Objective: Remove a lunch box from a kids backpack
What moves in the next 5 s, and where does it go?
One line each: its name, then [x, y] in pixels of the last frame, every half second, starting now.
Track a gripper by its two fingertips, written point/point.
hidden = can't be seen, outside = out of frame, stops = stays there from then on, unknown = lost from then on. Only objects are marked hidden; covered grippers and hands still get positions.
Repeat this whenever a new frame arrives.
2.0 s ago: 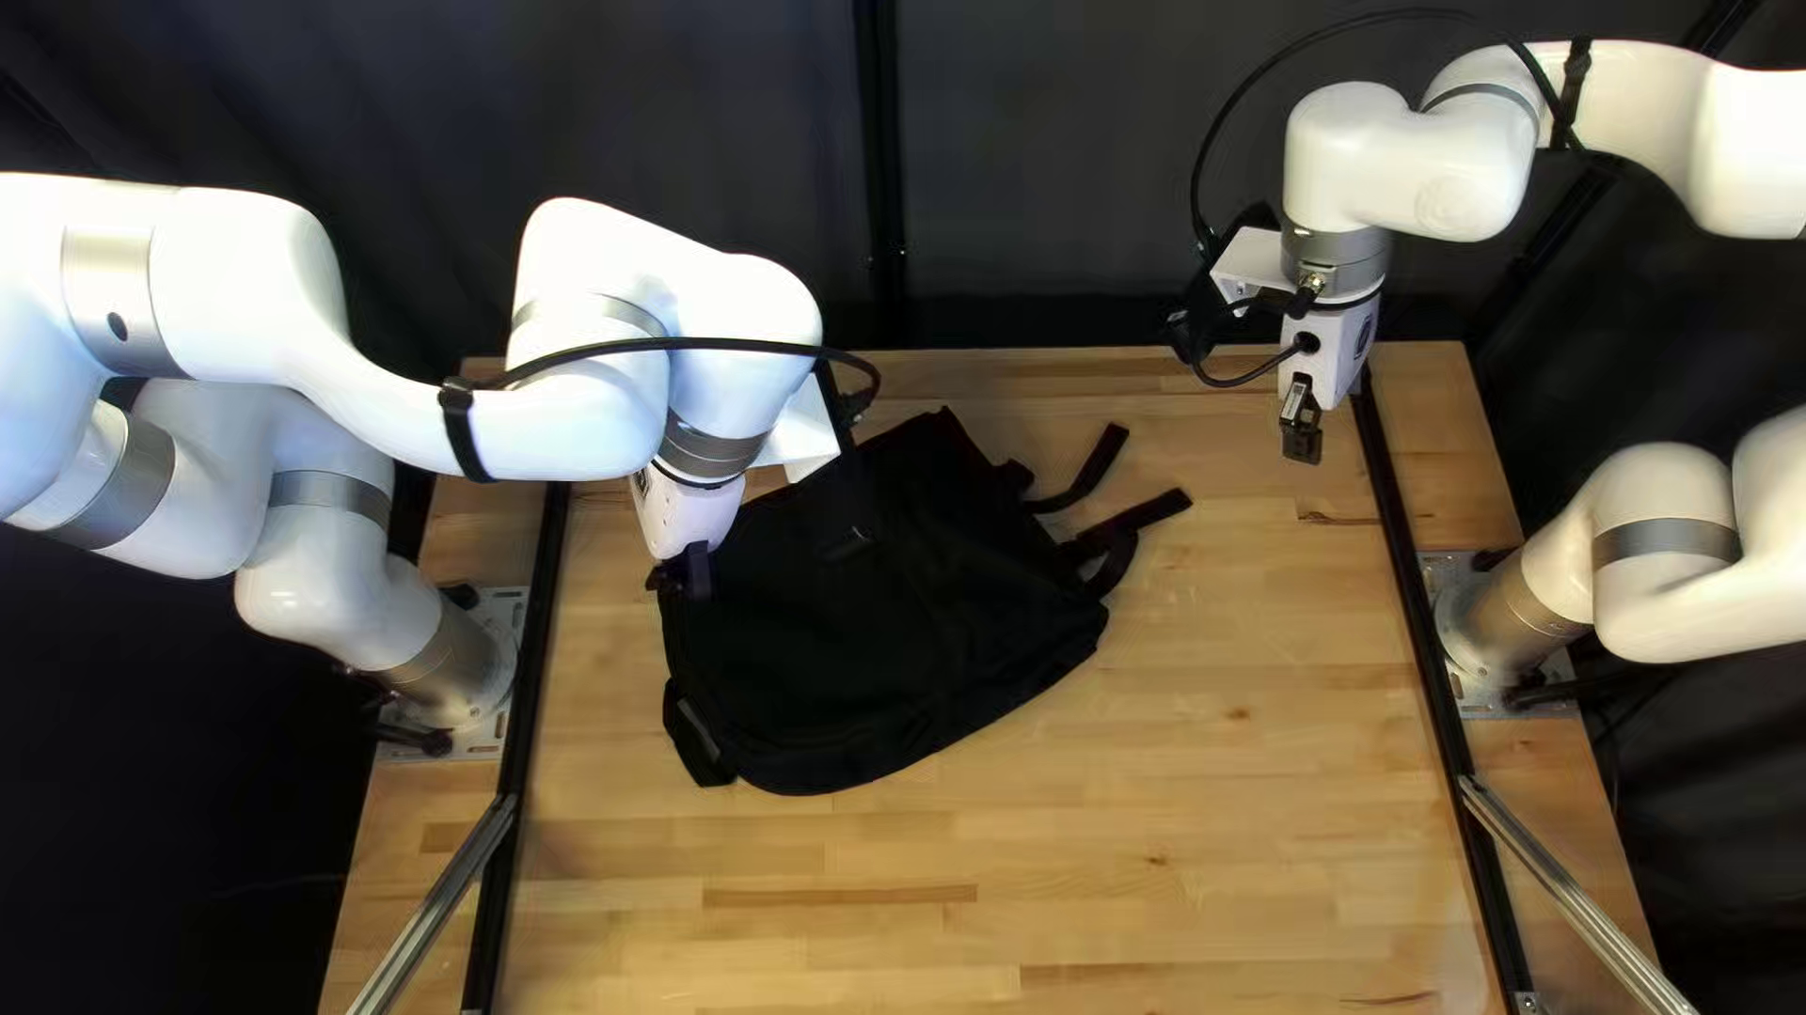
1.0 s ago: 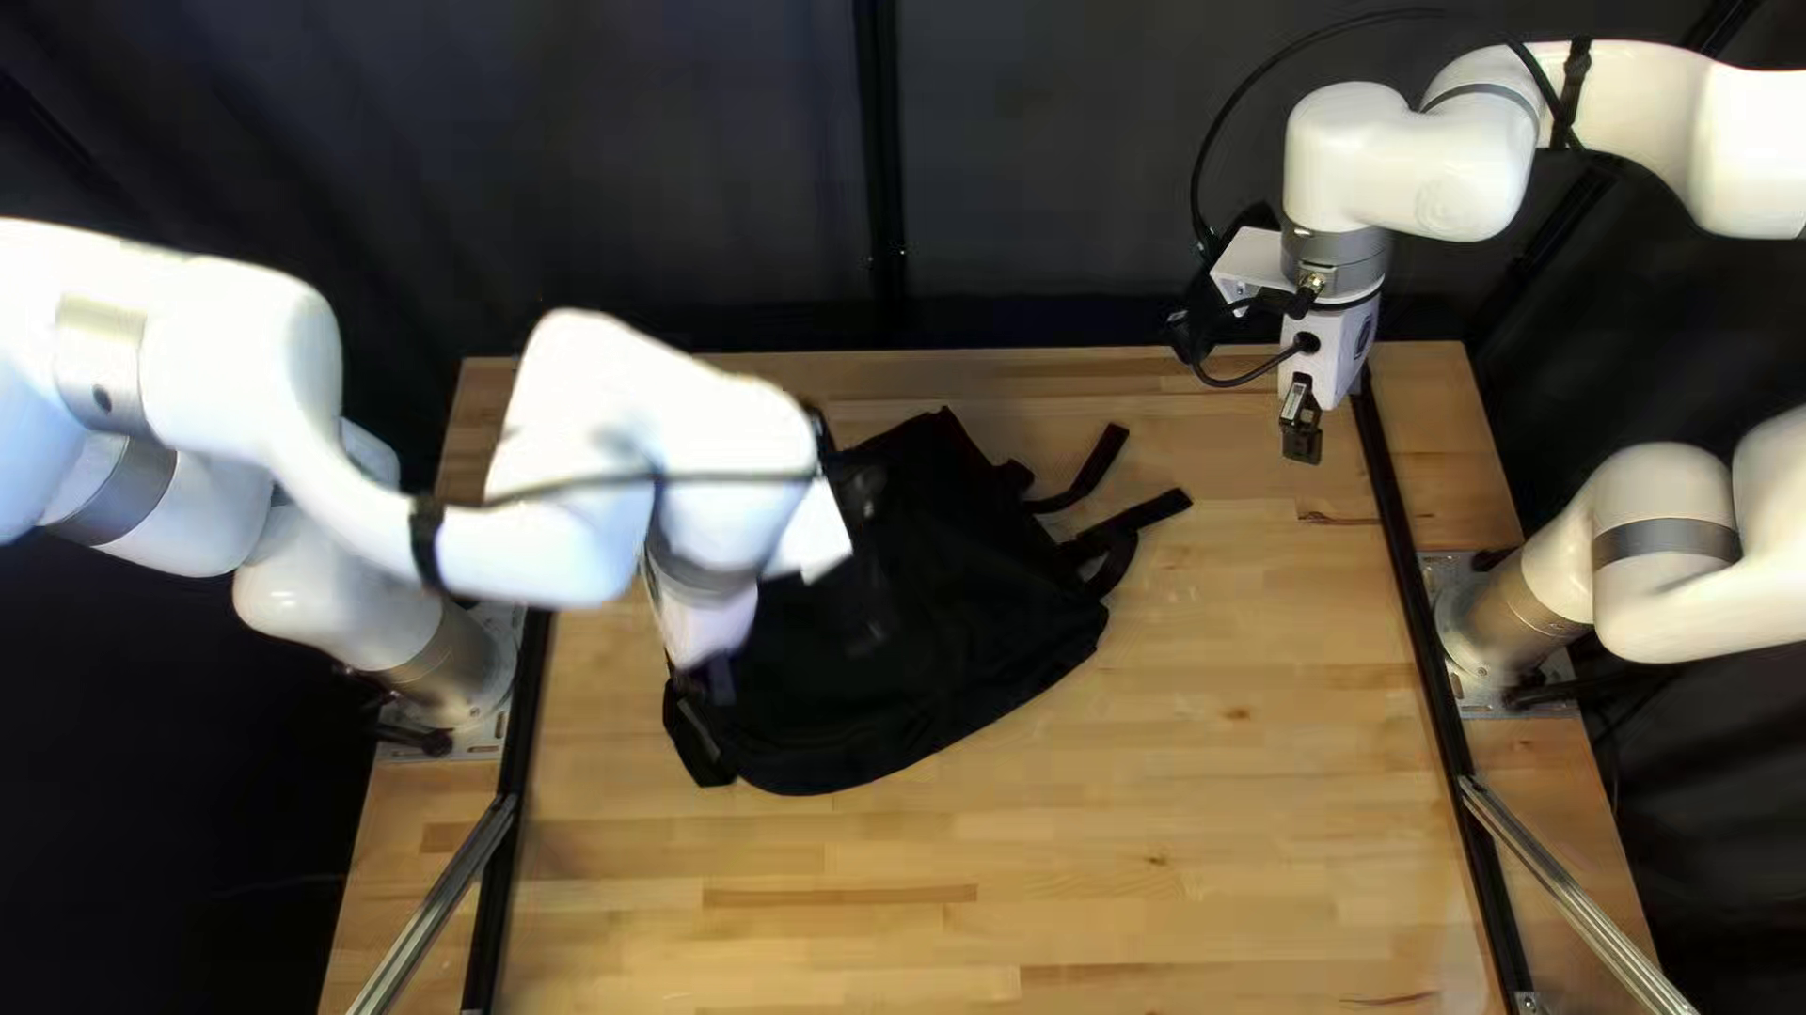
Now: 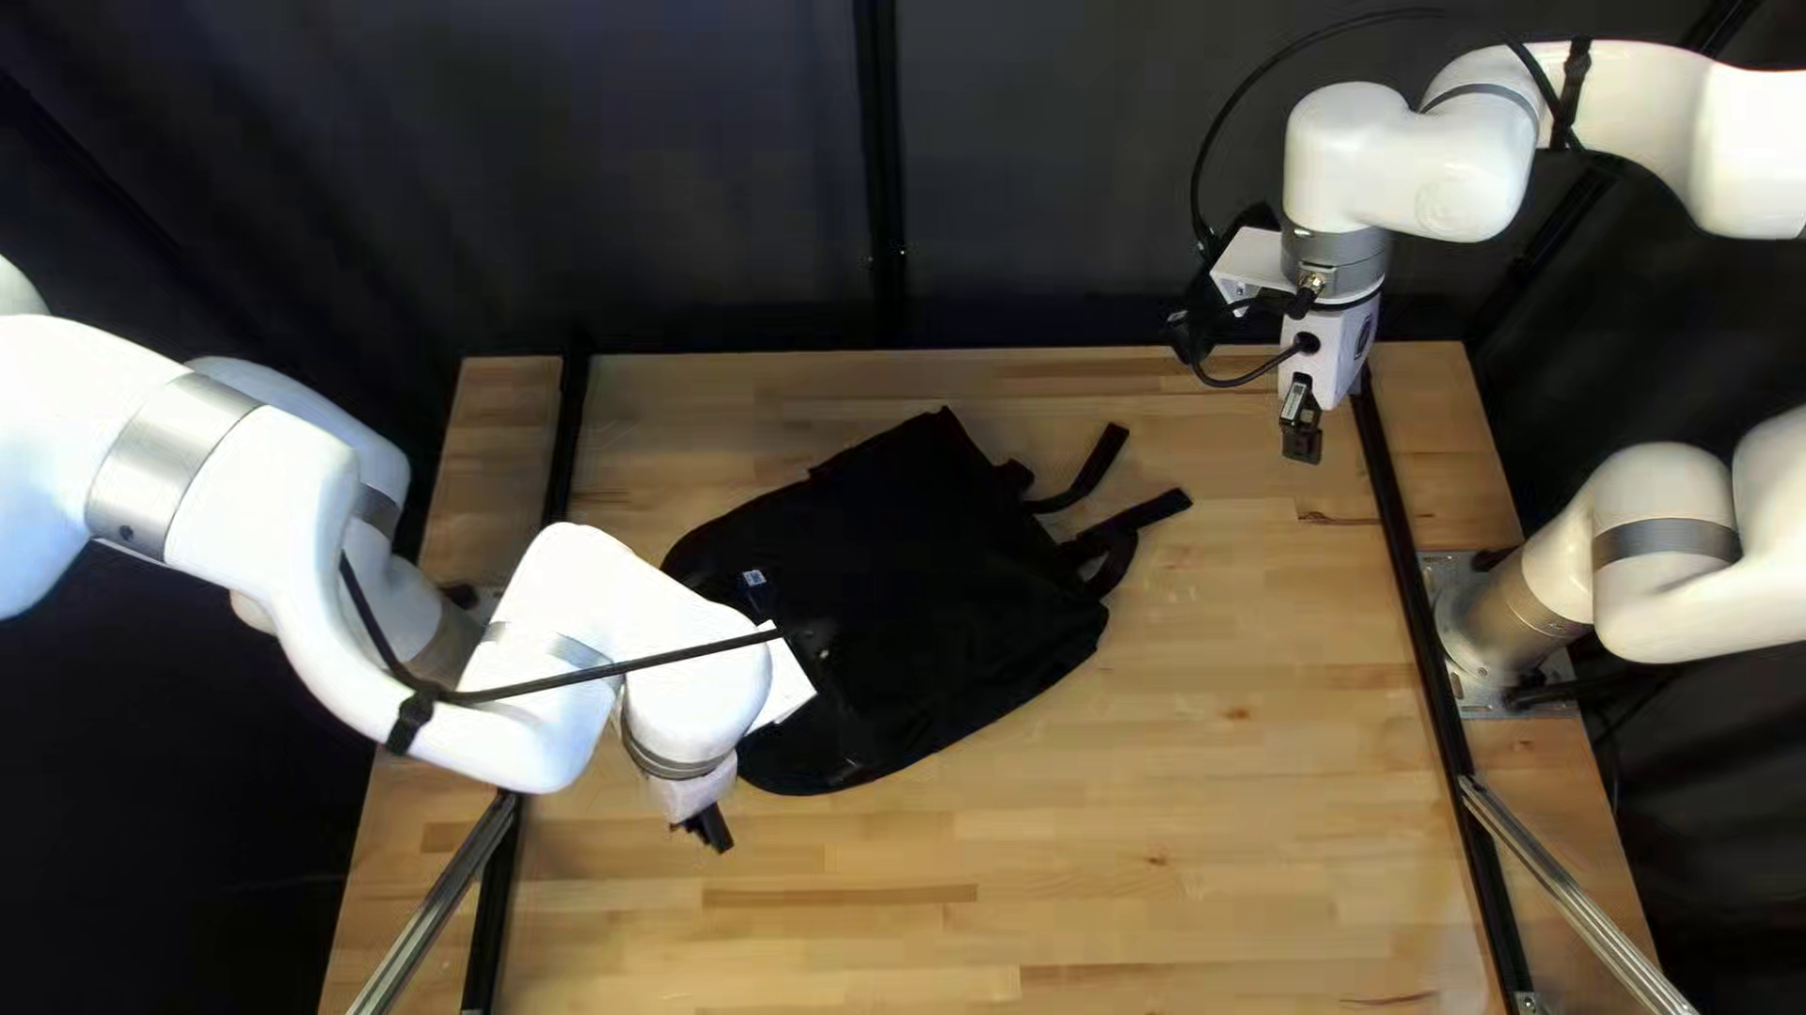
robot's left gripper: [634, 717]/[688, 813] [640, 724]/[698, 818] [649, 793]/[703, 893] [669, 802]/[714, 901] [681, 772]/[725, 865] [693, 743]/[737, 832] [731, 770]/[731, 770] [732, 765]/[732, 765] [709, 753]/[709, 753] [690, 740]/[690, 740] [692, 735]/[692, 735]

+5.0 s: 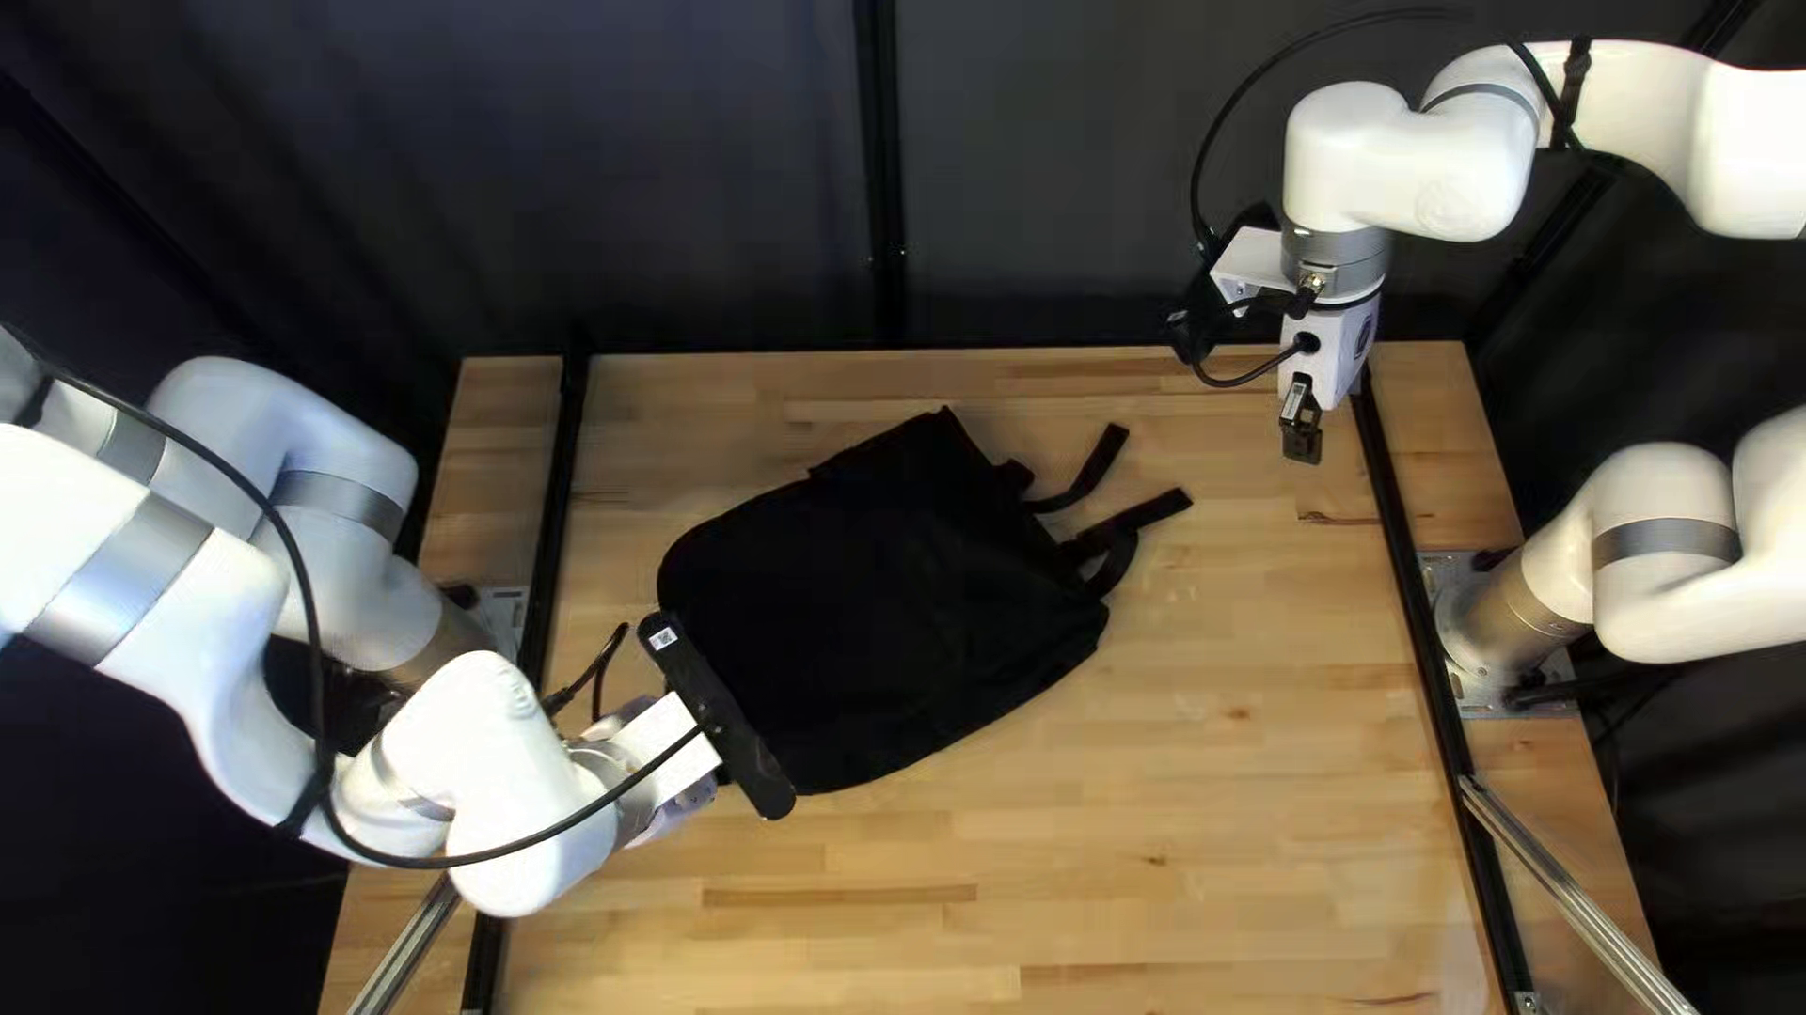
robot's left gripper: [694, 734]/[694, 734] [710, 733]/[710, 733] [710, 759]/[710, 759] stops
robot's right gripper: [1303, 451]/[1337, 385] [1280, 576]/[1305, 502] [1250, 742]/[1256, 654] [1139, 823]/[1112, 719] [1135, 824]/[1104, 720] [1125, 852]/[1075, 752] [1072, 820]/[1014, 742] [961, 776]/[899, 716] [894, 746]/[829, 687] [894, 757]/[833, 694] [864, 727]/[864, 727]

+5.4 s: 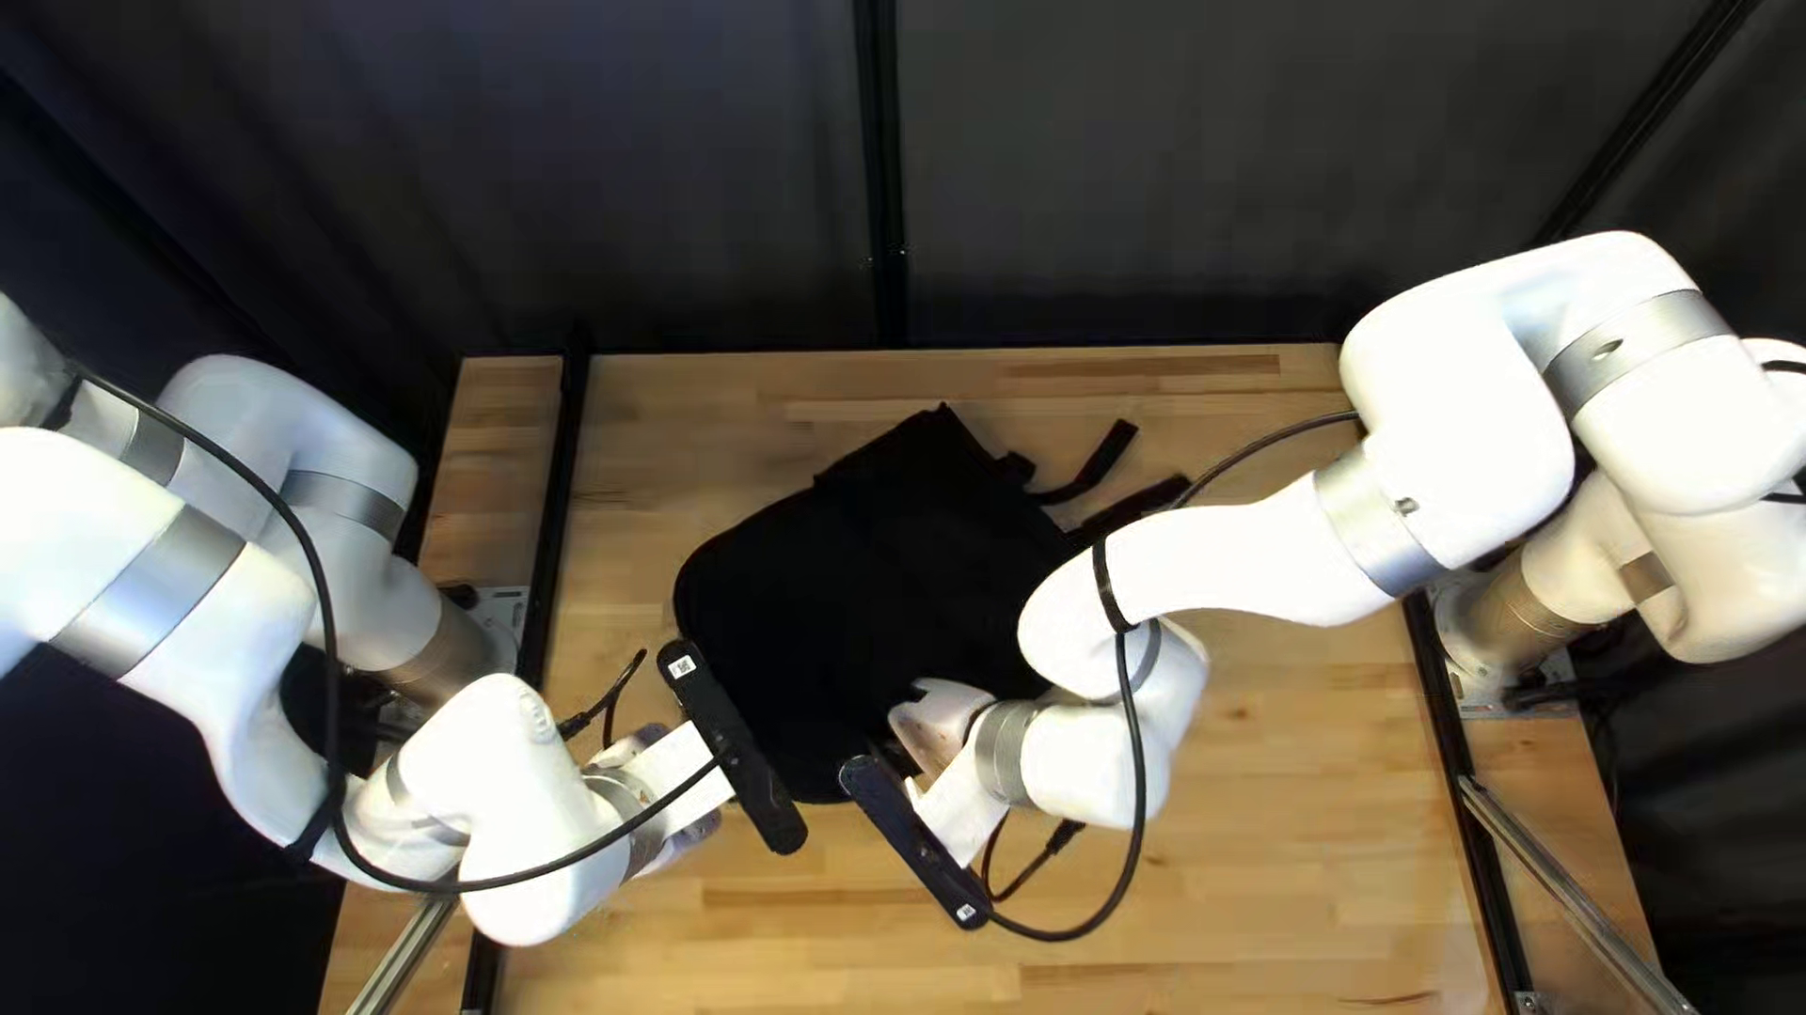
black backpack: [886, 612] [892, 622] [898, 632] [904, 640] [908, 642] [912, 643] [914, 643] [917, 646] [923, 647] stops
robot's left gripper: [701, 764]/[701, 764] [701, 758]/[701, 758] [695, 836]/[740, 931] [724, 824]/[761, 926] [749, 787]/[785, 884] [765, 791]/[794, 867] [799, 826]/[799, 826] [791, 807]/[791, 807] [768, 788]/[768, 788] [755, 770]/[755, 770] [735, 753]/[735, 753]
robot's right gripper: [885, 730]/[885, 730] [918, 759]/[918, 759] [921, 754]/[921, 754] [926, 764]/[926, 764] [929, 762]/[929, 762] [935, 766]/[935, 766] [938, 767]/[938, 767] [942, 774]/[942, 774] [942, 776]/[942, 776] stops

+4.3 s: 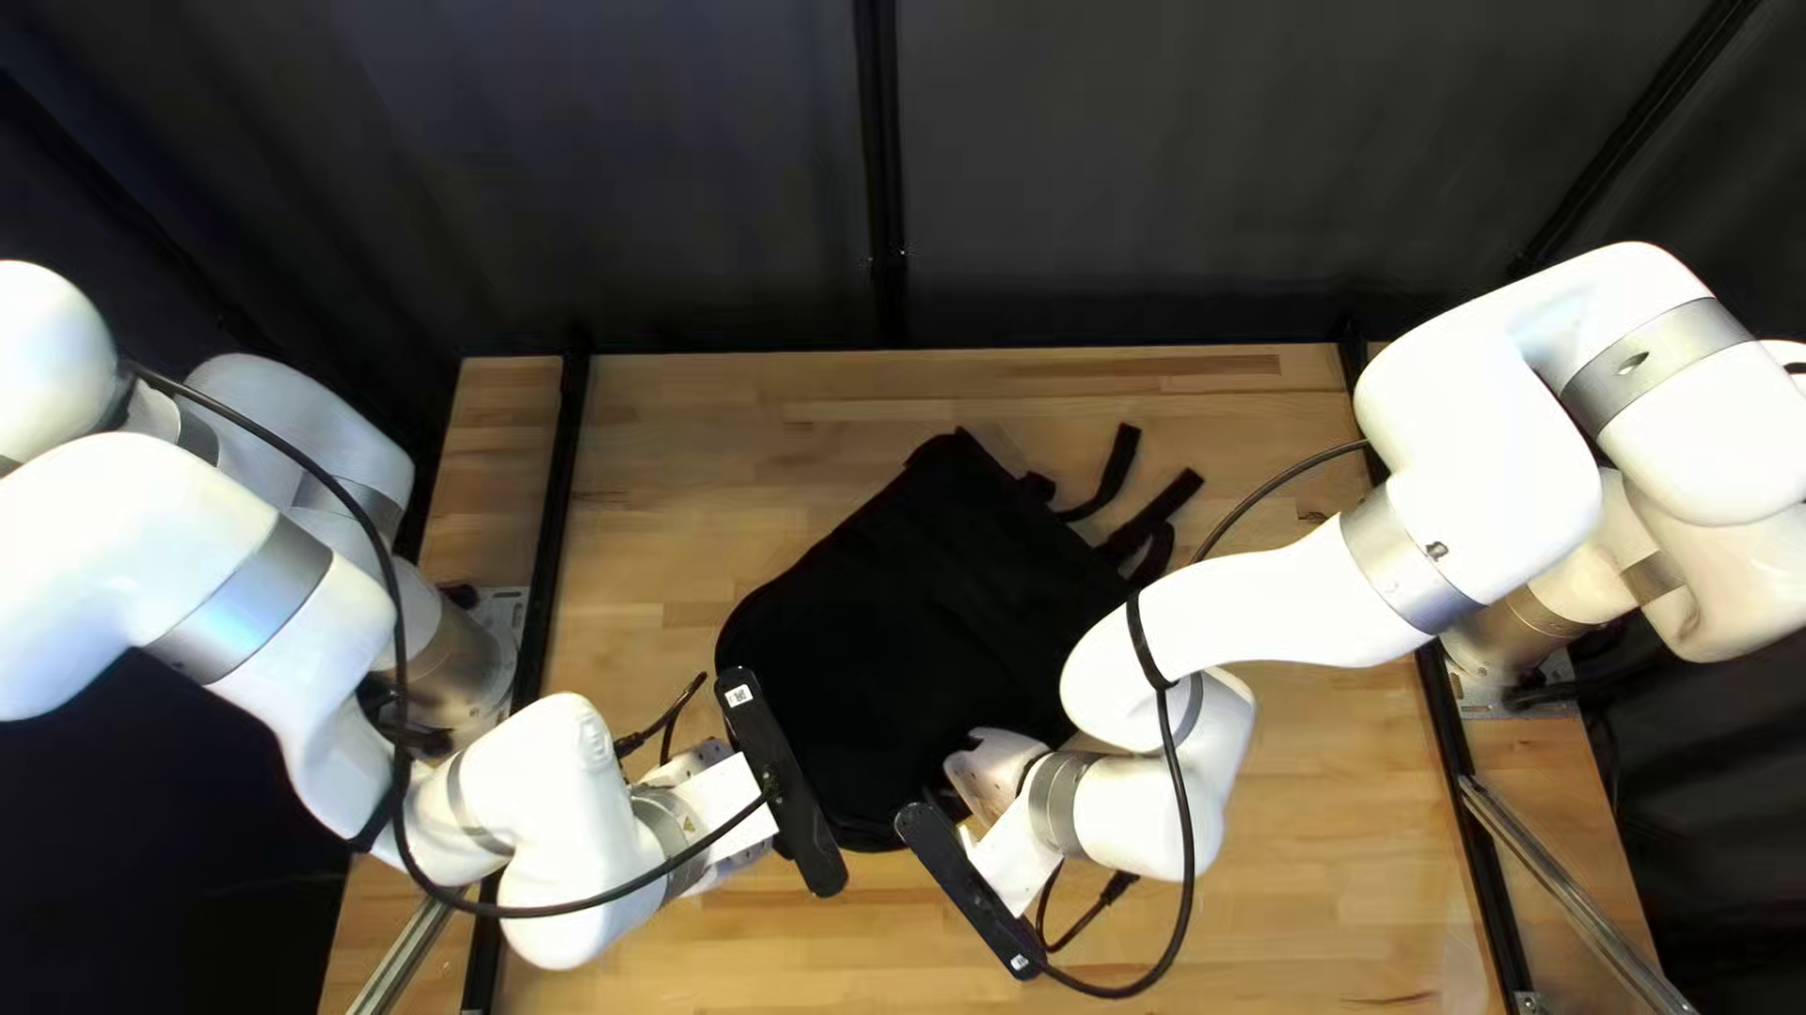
robot's left gripper: [761, 778]/[761, 778] [744, 759]/[744, 759] [719, 736]/[719, 736] [704, 702]/[704, 702] [718, 663]/[718, 663] [725, 629]/[725, 629] [745, 595]/[745, 595] [767, 568]/[767, 568] [794, 550]/[794, 550] [824, 546]/[824, 546] [841, 550]/[844, 556]

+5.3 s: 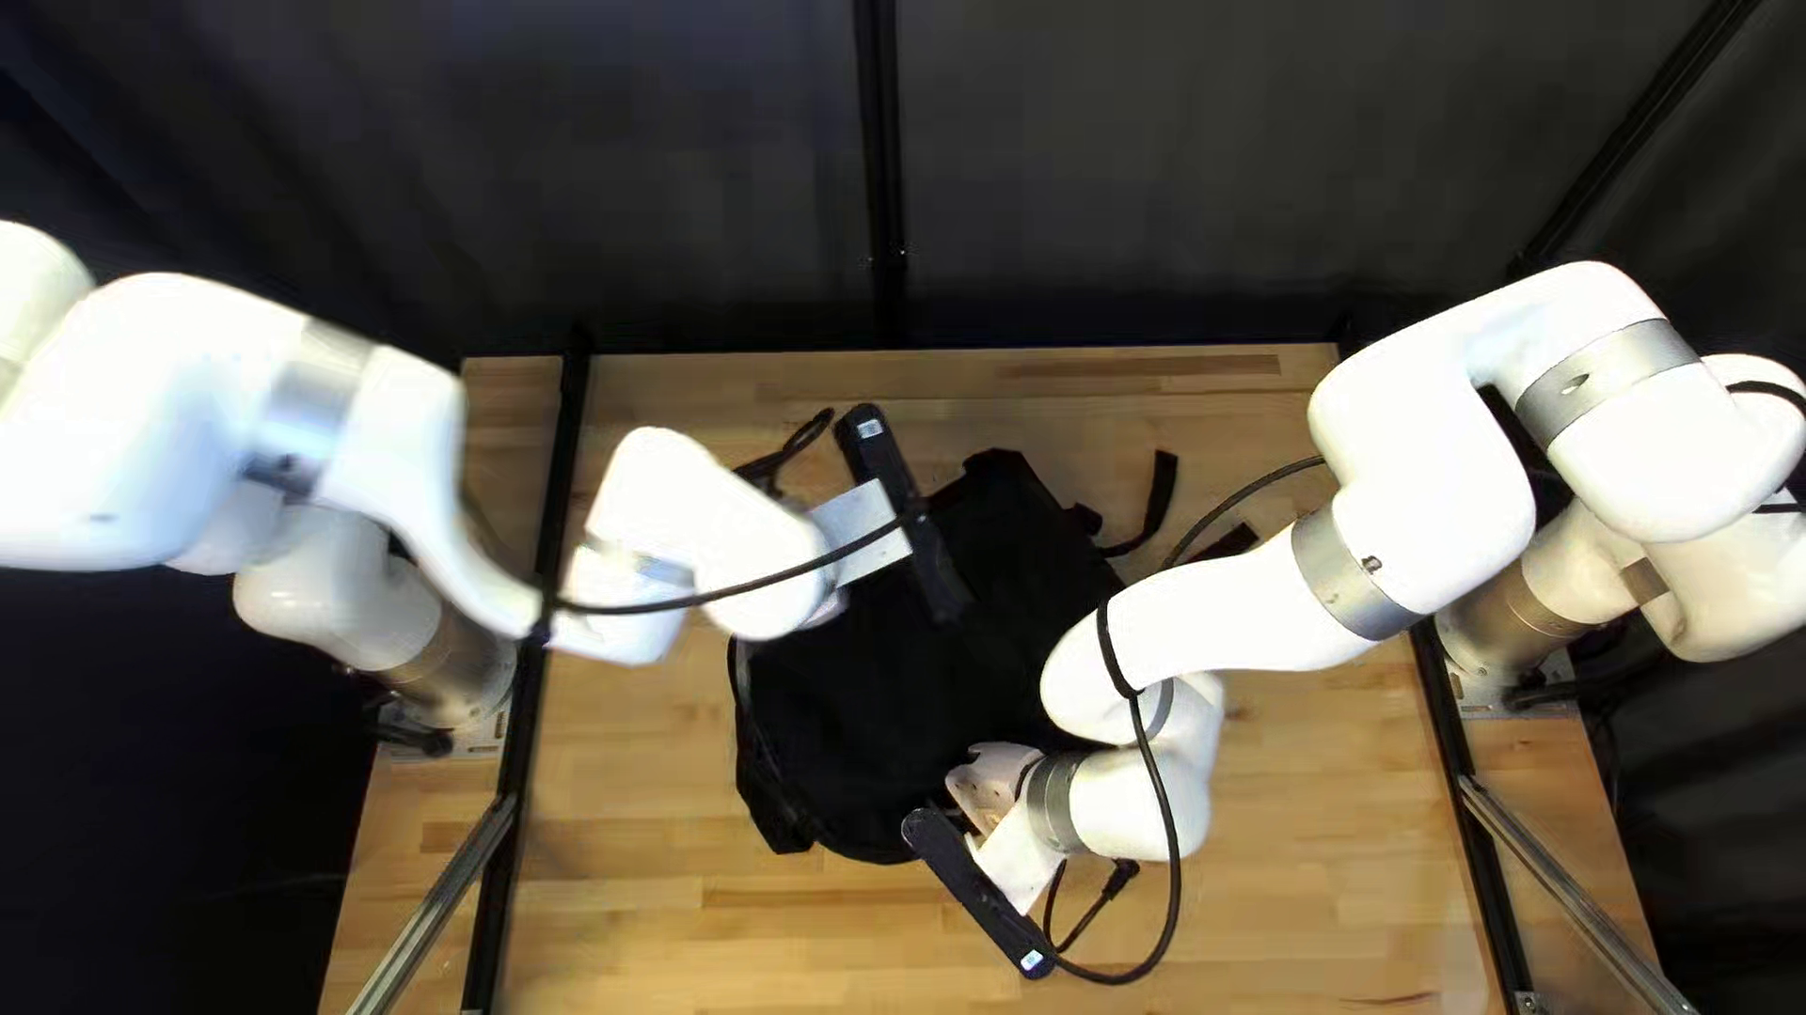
black backpack: [945, 663] [959, 652] [978, 642] [1002, 638] [1017, 639] stops
robot's left gripper: [792, 511]/[833, 598] [607, 611]/[657, 712] [531, 725]/[578, 824] [631, 708]/[663, 807] [699, 691]/[721, 789] [767, 677]/[783, 775] [820, 651]/[831, 750] [879, 662]/[882, 761] [892, 651]/[895, 750] stops
robot's right gripper: [946, 803]/[946, 803] [955, 788]/[955, 788] [1022, 755]/[1022, 755] [1092, 726]/[1092, 726] [1115, 703]/[1115, 703] [1114, 672]/[1114, 672] [1109, 655]/[1109, 655] stops

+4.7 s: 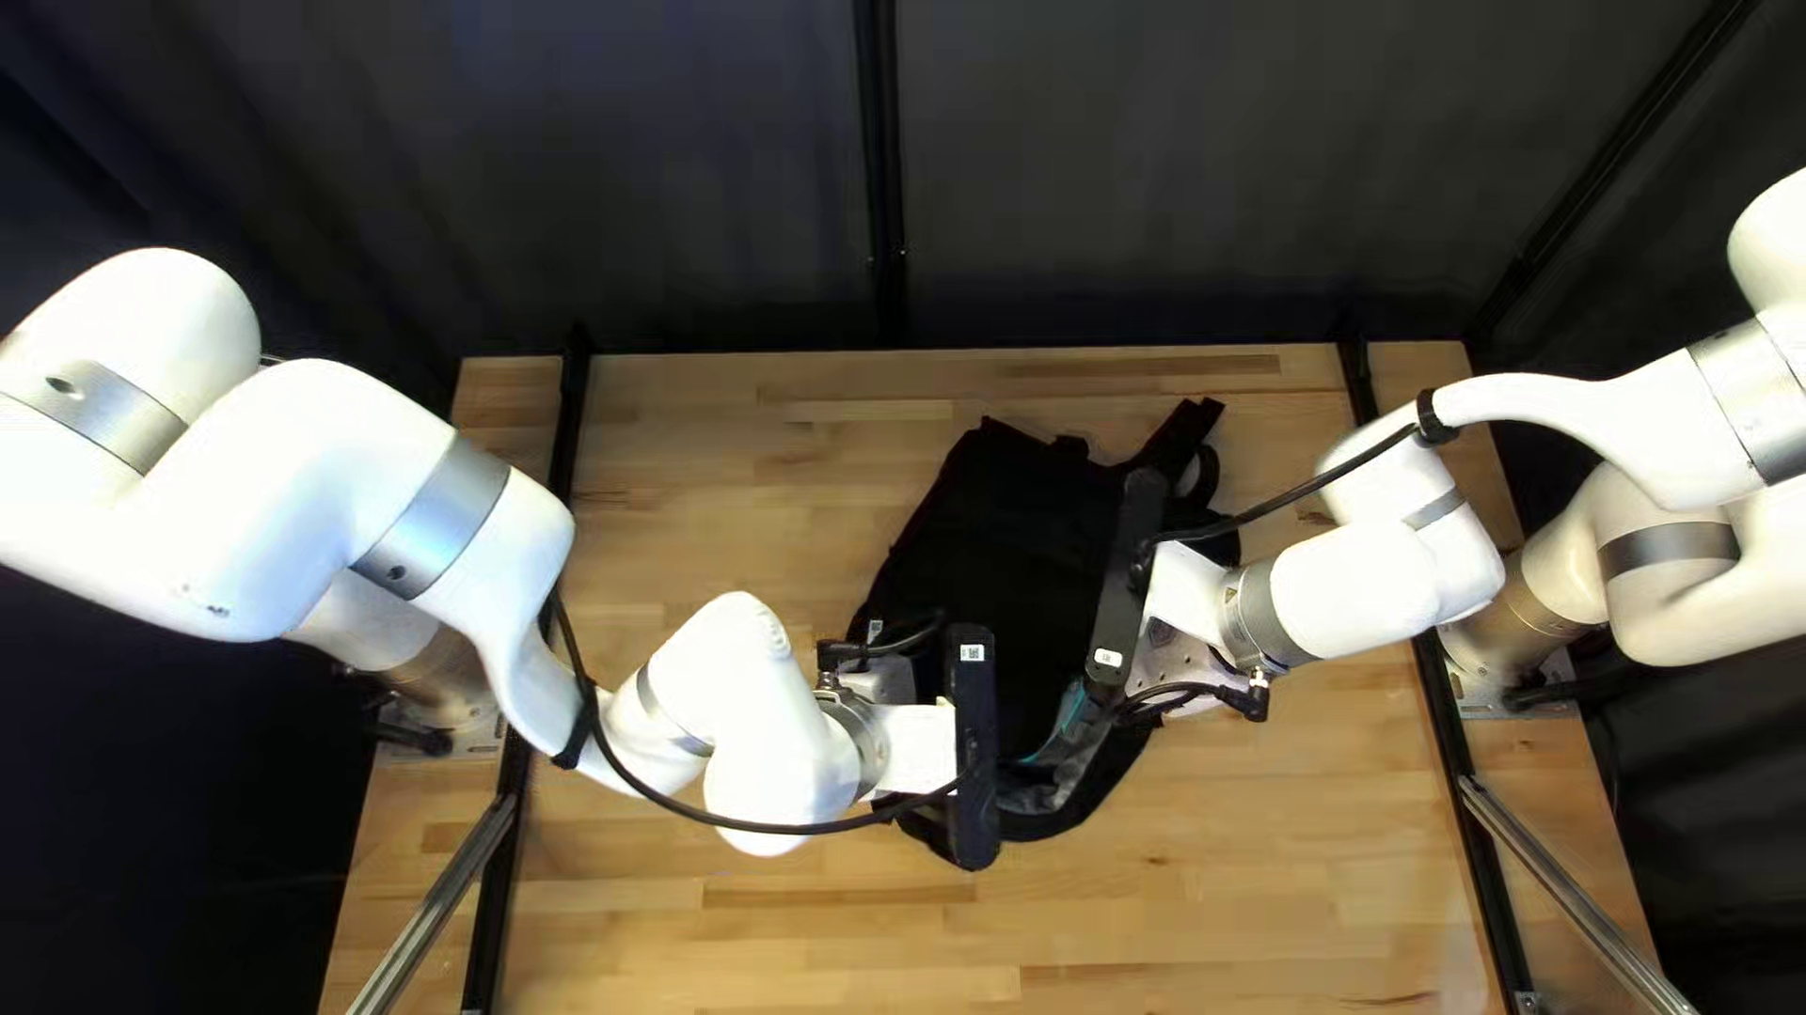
black backpack: [1021, 637] [1015, 659] [1009, 680] [1002, 701] [1002, 705] [1002, 707] [1015, 682] [1028, 660] stops
teal lunch box: [996, 699] hidden hidden hidden hidden [965, 778] [980, 743] [994, 713] stops
robot's left gripper: [904, 650]/[907, 749] [911, 695]/[911, 695] [911, 690]/[911, 690] [902, 754]/[902, 754] [931, 705]/[931, 705] [951, 652]/[951, 652] [973, 587]/[973, 587] [986, 538]/[986, 538] [976, 551]/[976, 551] stops
robot's right gripper: [1103, 661]/[1103, 661] [1103, 658]/[1103, 658] [1125, 722]/[1133, 626] [1225, 743]/[1207, 638] [1263, 792]/[1228, 686] [1253, 831]/[1208, 728] [1243, 840]/[1196, 739] [1218, 834]/[1170, 734] [1128, 806]/[1086, 710] stops

